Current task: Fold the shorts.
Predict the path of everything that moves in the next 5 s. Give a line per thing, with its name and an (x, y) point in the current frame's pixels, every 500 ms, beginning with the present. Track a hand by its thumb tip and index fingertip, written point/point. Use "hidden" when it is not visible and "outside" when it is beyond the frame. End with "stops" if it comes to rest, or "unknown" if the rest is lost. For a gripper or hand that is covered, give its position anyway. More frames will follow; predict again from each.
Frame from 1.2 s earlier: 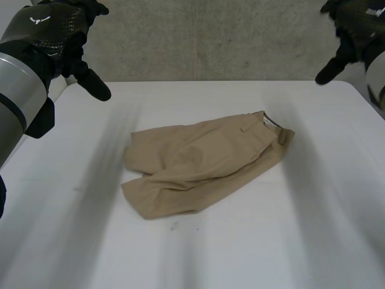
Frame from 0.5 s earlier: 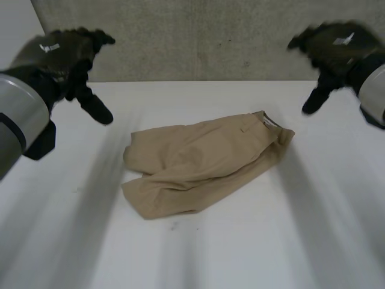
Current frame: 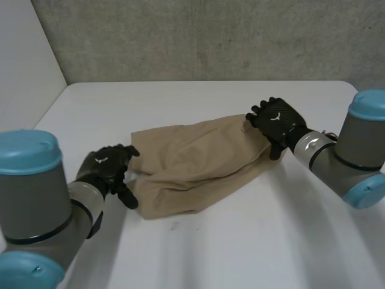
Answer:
khaki shorts: (203, 162) (205, 161) (202, 127) (194, 127) (182, 44) (196, 158) (209, 190) (211, 168) stops
left robot hand: (133, 204)/(137, 154) (140, 182)/(141, 163) (98, 89)/(102, 67) (106, 96)/(109, 76) (98, 29)/(97, 11) (119, 199)/(129, 170) (131, 188)/(143, 161) (155, 130)/(165, 100) (149, 125)/(159, 87) (144, 120)/(152, 74) (140, 117)/(148, 66)
right robot hand: (274, 157)/(248, 117) (266, 137)/(245, 114) (323, 99)/(307, 73) (306, 106)/(290, 82) (286, 36)/(276, 12) (280, 178)/(261, 157) (292, 202)/(271, 178) (282, 157)/(261, 122) (282, 147)/(264, 108) (282, 137)/(266, 95) (282, 131)/(268, 87)

